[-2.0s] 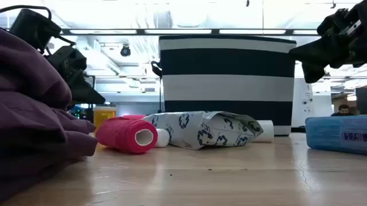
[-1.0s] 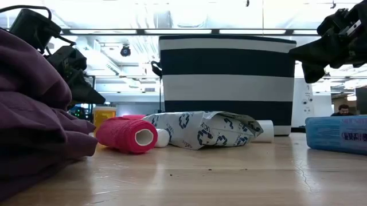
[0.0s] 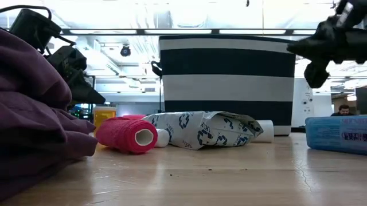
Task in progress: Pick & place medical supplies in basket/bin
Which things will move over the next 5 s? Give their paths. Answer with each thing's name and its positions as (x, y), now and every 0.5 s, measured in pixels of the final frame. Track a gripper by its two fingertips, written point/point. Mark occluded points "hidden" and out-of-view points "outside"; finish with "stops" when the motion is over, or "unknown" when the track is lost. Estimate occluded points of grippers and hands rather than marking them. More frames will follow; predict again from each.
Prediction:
white cylindrical roll: (258, 131) (258, 131) (258, 131) (258, 131) (258, 131) (258, 131) (258, 131) (258, 131) (258, 131) (245, 72) (233, 13)
robot's left gripper: (103, 103)/(103, 103) (106, 100)/(106, 100) (116, 77)/(116, 77) (118, 61)/(118, 61) (108, 55)/(108, 49) (95, 69)/(94, 63) (82, 89)/(81, 83) (83, 88)/(82, 82) (82, 89)/(81, 84) (82, 92)/(81, 87) (84, 91)/(84, 86)
robot's right gripper: (286, 47)/(286, 48) (281, 29)/(281, 30) (261, 9)/(261, 10) outside (250, 20)/(252, 34) (284, 72)/(280, 83) (262, 112)/(256, 112) (255, 130)/(255, 129) (256, 147)/(254, 143) (244, 106)/(246, 108) (223, 19)/(230, 24)

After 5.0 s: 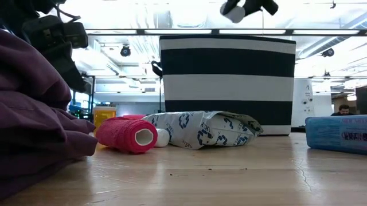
blue first aid kit: (345, 134) (345, 134) (345, 134) (345, 134) (345, 134) (345, 134) (345, 134) (344, 134) (336, 134) (329, 134) (329, 128)
robot's left gripper: (84, 91)/(84, 86) (86, 89)/(85, 84) (89, 87)/(89, 82) (94, 79)/(93, 73) (140, 50)/(138, 40) (259, 55)/(263, 50) (343, 103)/(343, 103) (336, 124)/(336, 124) (317, 135)/(318, 135) (302, 142)/(302, 142) (280, 152)/(280, 152)
robot's right gripper: (223, 19)/(230, 24) (224, 66)/(234, 68) (249, 23)/(259, 30) (364, 37)/outside outside outside outside outside outside outside outside

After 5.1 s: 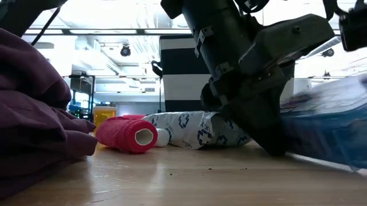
blue first aid kit: (331, 124) (338, 100) (350, 134) (350, 134) (350, 134) (349, 133) (347, 123) (347, 94) (349, 92) (341, 92) (341, 90)
robot's left gripper: (279, 152)/(279, 152) (284, 140)/(284, 140) (283, 129)/(283, 129) (308, 118)/(308, 118) (328, 95)/(328, 95) (345, 113)/(345, 113) (330, 131)/(330, 131) (332, 128)/(332, 128) (334, 121)/(334, 121) (333, 107)/(333, 107) (329, 103)/(329, 103)
robot's right gripper: outside (333, 35)/(333, 36) (322, 25)/(322, 26) outside outside outside outside outside outside outside outside

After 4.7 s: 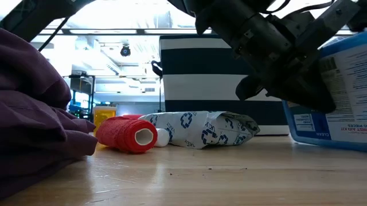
blue first aid kit: (338, 93) (343, 89) (348, 84) (354, 84) (358, 88) (352, 91) (352, 94) (356, 90) (358, 89) stops
robot's left gripper: (330, 106)/(330, 106) (325, 100)/(325, 100) (325, 95)/(325, 95) (325, 98)/(325, 98) (320, 104)/(320, 104) (321, 103)/(321, 103) (329, 96)/(329, 96) (327, 98)/(327, 98) (329, 97)/(329, 97) (333, 93)/(333, 93) (333, 93)/(333, 93)
robot's right gripper: outside (362, 101)/outside (358, 84)/(363, 91) outside outside outside/(366, 34) outside outside (350, 35)/(366, 50) (349, 34)/outside (351, 41)/outside

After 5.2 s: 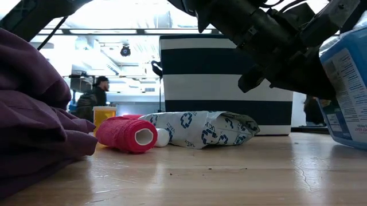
blue first aid kit: (359, 89) (364, 90) (365, 96) (356, 96) (330, 60) (260, 2) hidden hidden hidden hidden hidden
robot's left gripper: (333, 93)/(333, 93) (343, 82)/(343, 82) (352, 73)/(352, 73) (348, 83)/(348, 83) (322, 34)/(322, 34) (183, 13)/(183, 13) (135, 1)/(135, 1) outside (126, 1)/(126, 1) (126, 2)/(126, 2) (127, 12)/(127, 12)
robot's right gripper: (346, 37)/outside (337, 46)/outside (350, 65)/outside outside (344, 32)/(361, 40) outside (228, 31)/(234, 35) (201, 60)/(207, 65) (200, 71)/(211, 77) (213, 46)/(226, 53) (240, 20)/(245, 25)

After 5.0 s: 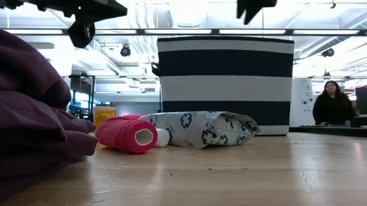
white pouch with blue cross pattern: (200, 130) (200, 130) (200, 130) (199, 124) (197, 118) (196, 111) (200, 110) (197, 110) (206, 113) (203, 101) (217, 6)
robot's left gripper: (127, 12)/(127, 12) (135, 60)/(135, 60) (154, 104)/(155, 104) (170, 126)/(170, 126) (165, 130)/(165, 130) (169, 128)/(169, 128) (170, 126)/(170, 126) (175, 121)/(175, 121) (178, 90)/(178, 90) (145, 56)/(145, 56) (127, 44)/(127, 44)
robot's right gripper: (240, 20)/(245, 25) (250, 71)/(250, 71) (231, 120)/(231, 120) (222, 141)/(222, 141) (209, 76)/(210, 78) (202, 79)/(210, 92) (194, 74)/(208, 95) (185, 91)/(201, 111) (203, 98)/(215, 109) (198, 87)/(206, 96) outside/(223, 8)

